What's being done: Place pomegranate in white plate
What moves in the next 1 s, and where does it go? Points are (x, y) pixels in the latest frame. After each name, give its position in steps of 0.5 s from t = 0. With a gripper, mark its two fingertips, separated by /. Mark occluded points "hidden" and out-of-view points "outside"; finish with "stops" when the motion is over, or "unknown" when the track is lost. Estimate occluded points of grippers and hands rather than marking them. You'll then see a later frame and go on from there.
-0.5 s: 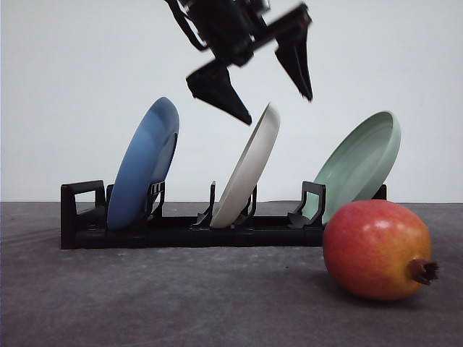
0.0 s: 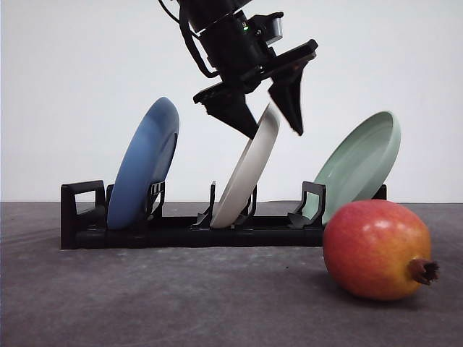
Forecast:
white plate: (245, 166) (245, 166) (259, 117)
robot's left gripper: (279, 139)/(295, 134) (284, 138)/(284, 138) (300, 78)/(301, 78)

